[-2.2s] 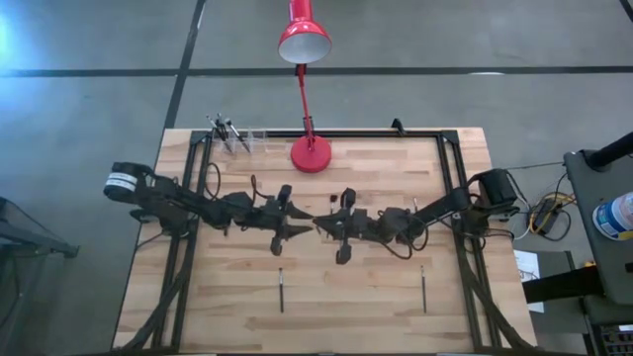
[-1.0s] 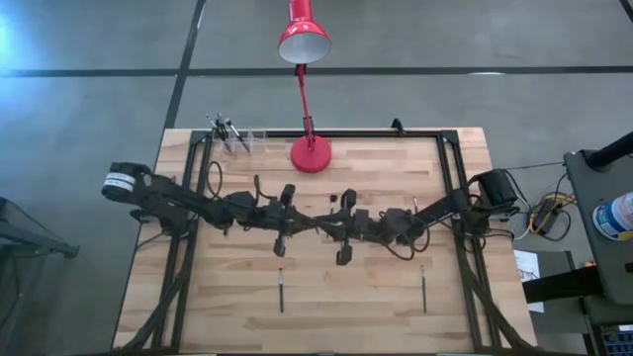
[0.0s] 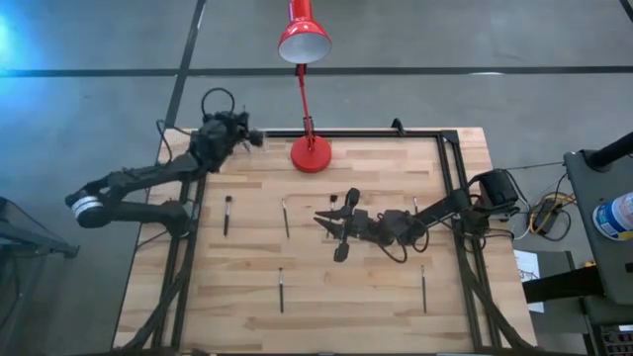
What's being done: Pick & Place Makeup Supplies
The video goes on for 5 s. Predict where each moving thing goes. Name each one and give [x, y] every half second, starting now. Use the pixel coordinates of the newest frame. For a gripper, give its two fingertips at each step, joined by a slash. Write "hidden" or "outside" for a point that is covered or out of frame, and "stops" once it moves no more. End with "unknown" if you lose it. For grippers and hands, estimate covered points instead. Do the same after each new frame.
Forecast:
thin gray makeup brush: [416, 217] [416, 217] [416, 217] [416, 217] [416, 217] [416, 217] [416, 217] [416, 217] [416, 217] [419, 217] [401, 212]
robot's left gripper: [246, 114]/[246, 114] [236, 114]/[237, 114] [235, 121]/[237, 121] [238, 123]/[242, 123] [269, 159]/[270, 159] [282, 195]/[282, 195] [285, 198]/[285, 198] [286, 200]/[286, 200] [286, 200]/[286, 200] [286, 200]/[286, 200] [294, 202]/[294, 202]
robot's right gripper: [314, 217]/[315, 214] [314, 217]/[314, 215] [314, 217]/[314, 215] [314, 218]/[314, 215] [316, 213]/[317, 211] [367, 214]/[368, 213] [410, 200]/[413, 199] [414, 197]/[420, 195] [414, 200]/[417, 199] [411, 200]/[412, 199] [392, 193]/[392, 193]

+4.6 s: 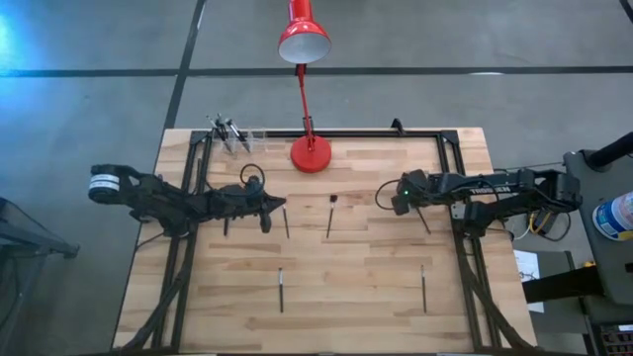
thin gray makeup brush: [420, 217] [397, 211] [356, 209] [332, 215] [316, 215] [299, 195] [281, 176] [267, 161] [257, 152] [246, 144] [241, 138]
robot's left gripper: [286, 201]/[286, 201] [296, 202]/[296, 202] [312, 214]/[312, 214] [319, 215]/[317, 222] [321, 218]/[319, 224] [320, 220]/[320, 220] [310, 199]/[310, 199] [251, 138]/[252, 138] [235, 112]/[236, 112] [238, 116]/[238, 116] [239, 121]/[240, 121]
robot's right gripper: [410, 199]/[411, 199] [384, 192]/[384, 192] [350, 198]/[350, 198] [328, 207]/[328, 207] [314, 215]/[314, 215] [313, 215]/[313, 215] [317, 215]/[319, 208] [328, 207]/[329, 205] stops

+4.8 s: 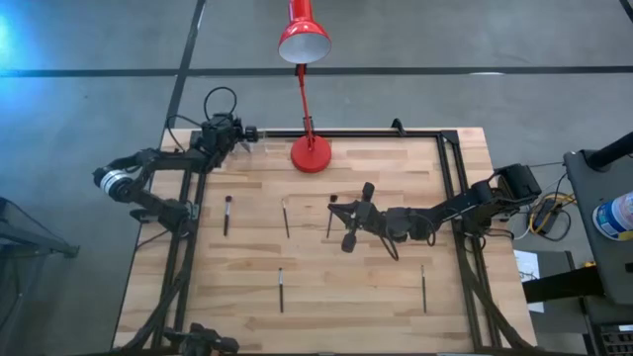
makeup brush with wide black head: [330, 216] [330, 216] [330, 216] [330, 216] [330, 216] [330, 216] [333, 216] [336, 214] [329, 210] [313, 210] [306, 211]
robot's left gripper: [238, 120]/[239, 120] [241, 120]/[242, 121] [240, 120]/[243, 120] [260, 144]/[260, 144] [271, 177]/[271, 178] [271, 178]/[271, 178] [271, 178]/[271, 179] [271, 181]/[271, 181] [274, 188]/[275, 188] [276, 196]/[276, 201] [283, 202]/[282, 207]
robot's right gripper: [328, 206]/[328, 206] [328, 206]/[328, 206] [328, 207]/[328, 206] [329, 205]/[329, 204] [339, 199]/[340, 198] [328, 204]/[333, 201] [328, 208]/[333, 205] [328, 207]/[329, 206] [327, 203]/[327, 203] [310, 204]/[310, 204] [302, 210]/[302, 210]

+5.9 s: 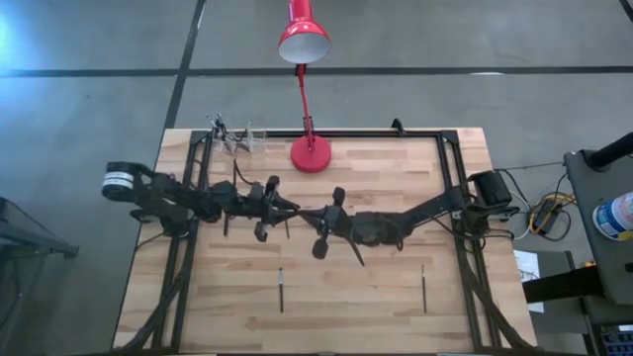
makeup brush with wide black head: [298, 213] [287, 230] [275, 250] [275, 250] [275, 250] [275, 249] [281, 246] [290, 244] [288, 233] [295, 235] [302, 239]
robot's left gripper: [300, 207]/[298, 213] [300, 210]/[299, 215] [286, 234]/[286, 235] [263, 252]/[264, 254] [251, 252]/[252, 258] [248, 250]/[249, 254] [257, 254]/[257, 254] [272, 253]/[272, 253] [277, 237]/[277, 237] [291, 241]/[291, 241] [295, 242]/[295, 242]
robot's right gripper: [299, 212]/[299, 211] [299, 212]/[299, 212] [315, 225]/[316, 225] [321, 231]/[321, 231] [321, 232]/[321, 232] [321, 233]/[321, 233] [321, 233]/[321, 233] [323, 233]/[323, 233] [325, 228]/[325, 228] [315, 232]/[317, 224] [309, 238]/[310, 226]

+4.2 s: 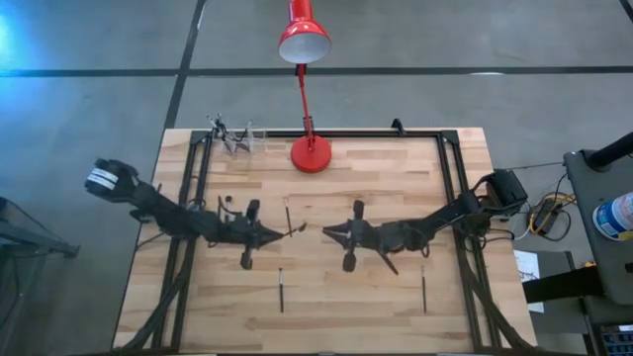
makeup brush with wide black head: [291, 232] [299, 237] [302, 239] [302, 239] [303, 236] [307, 232] [309, 227] [310, 227] stops
robot's left gripper: [282, 237]/[282, 237] [293, 242]/[293, 242] [294, 242]/[294, 242] [295, 242]/[295, 242] [296, 239]/[296, 240] [282, 230]/[282, 234] [279, 229]/[279, 230] [294, 232]/[294, 237] [300, 234]/[300, 242] [310, 231]/[309, 239] [310, 234]/[310, 236]
robot's right gripper: [322, 230]/[323, 229] [312, 233]/[315, 221] [308, 241]/[310, 228] [306, 242]/[307, 230] [306, 236]/[306, 235] [306, 232]/[306, 231] [305, 223]/[305, 222] [305, 224]/[305, 224] [305, 229]/[305, 229] stops

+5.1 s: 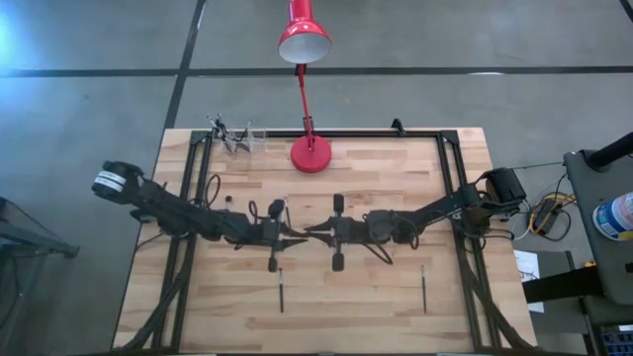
makeup brush with wide black head: [310, 232] [310, 232] [308, 237] [308, 237] [308, 237] [309, 237] [292, 210] [276, 182] [260, 160] [246, 143] [234, 128]
robot's left gripper: [308, 235]/[308, 237] [302, 227]/[303, 235] [304, 230]/[304, 238] [304, 236]/[303, 244] [305, 236]/[303, 245] [311, 238]/[310, 245] [304, 228]/[304, 229] [279, 186]/[279, 186] [266, 156]/[266, 157] [246, 135]/[246, 135] [236, 128]/[237, 128]

